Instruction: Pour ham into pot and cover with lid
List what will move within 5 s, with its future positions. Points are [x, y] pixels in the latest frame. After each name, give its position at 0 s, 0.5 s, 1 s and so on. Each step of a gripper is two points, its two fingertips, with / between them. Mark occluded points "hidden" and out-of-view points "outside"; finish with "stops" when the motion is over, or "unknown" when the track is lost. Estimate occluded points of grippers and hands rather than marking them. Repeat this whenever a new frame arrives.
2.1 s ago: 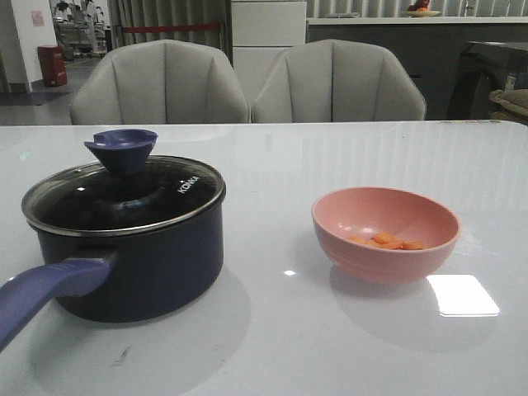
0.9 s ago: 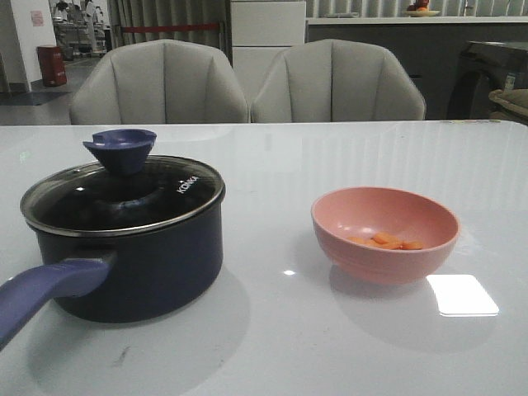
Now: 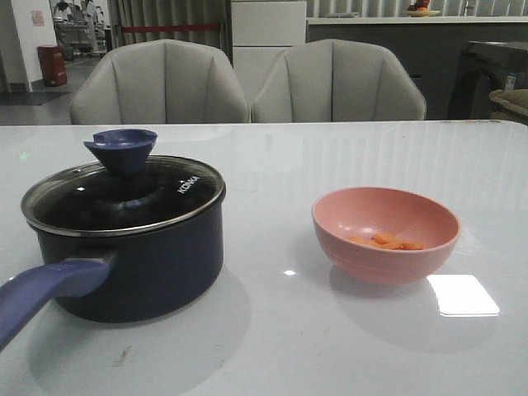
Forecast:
glass lid with blue knob: [124, 190] [124, 190] [124, 190] [124, 190] [124, 190] [124, 190] [123, 191] [121, 191] [112, 186] [98, 175] [52, 147]
robot's left gripper: outside outside outside outside [62, 96]/[126, 85] [129, 125]/[187, 115] [136, 148]/[187, 142] [139, 147]/[182, 142] [132, 138]/[175, 134] [124, 121]/[167, 118] [47, 89]/[93, 87]

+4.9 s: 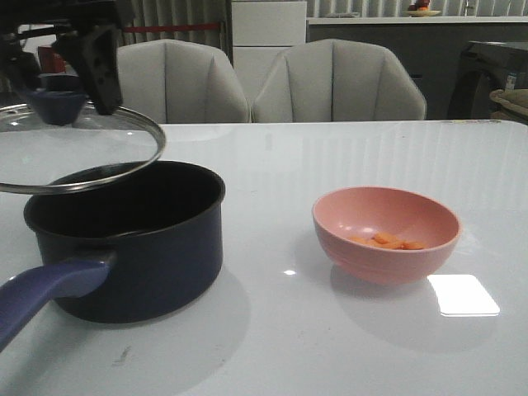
glass lid with blue knob: [61, 143] [5, 167] hidden [7, 262] stops
robot's left gripper: [72, 87]/[117, 86] outside outside outside outside outside outside outside stops

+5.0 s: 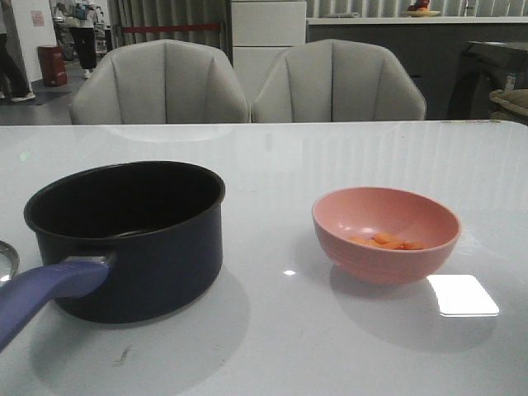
pink bowl: [386, 234] [386, 234] [386, 234] [347, 192] [308, 149] [240, 96] [141, 53] [85, 55] [100, 51] [115, 28] [188, 75]
orange ham slices: [386, 245] [386, 245] [386, 245] [347, 205] [309, 165] [240, 123] [145, 100] [99, 114] [116, 125] hidden hidden
robot's right gripper: outside [502, 148]/outside [444, 217]/[494, 219] [446, 222]/[464, 224] [425, 166]/[441, 167] [282, 71]/[298, 69] [184, 26]/[199, 20] [132, 7]/outside [144, 3]/outside outside [198, 63]/[215, 62]

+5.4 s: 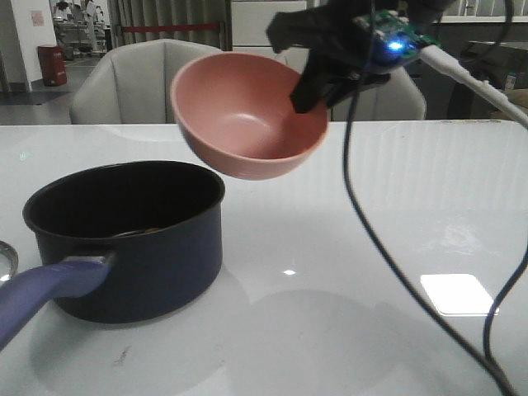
pink bowl: [249, 116] [354, 134] [412, 200] [418, 236] stops
robot's right gripper: [303, 98]/[318, 99] [410, 124]/[425, 126] [469, 183]/[485, 185] [464, 221]/[497, 223] [496, 139]/outside outside outside outside stops

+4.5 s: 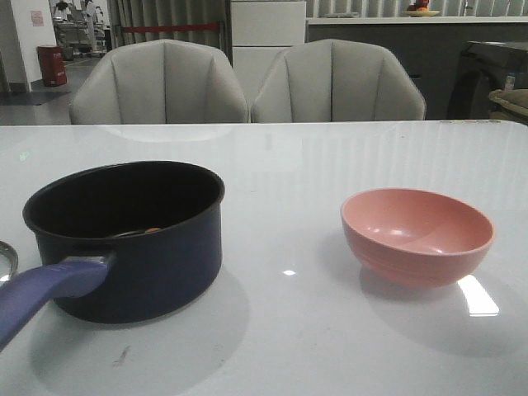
glass lid with blue knob: [7, 262] [7, 262] [7, 262] [7, 262] [7, 263] [6, 239] [8, 195] [31, 134] [108, 167] [115, 178] [118, 184]
robot's left gripper: outside outside outside outside outside outside outside [25, 92]/[67, 85] [118, 128]/[156, 124] [125, 135]/[164, 132] [129, 142]/[168, 139]

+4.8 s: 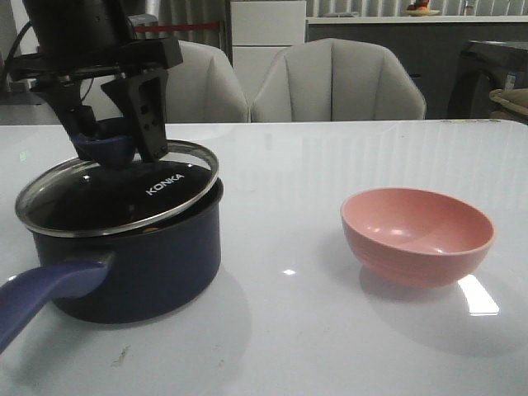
glass lid with blue knob: [117, 182] [120, 186] [124, 191] stops
robot's left gripper: [129, 142]/[168, 139] [131, 146]/[175, 142] [136, 148]/[183, 142] [123, 72]/[171, 62] [12, 29]/[64, 24] outside outside stops

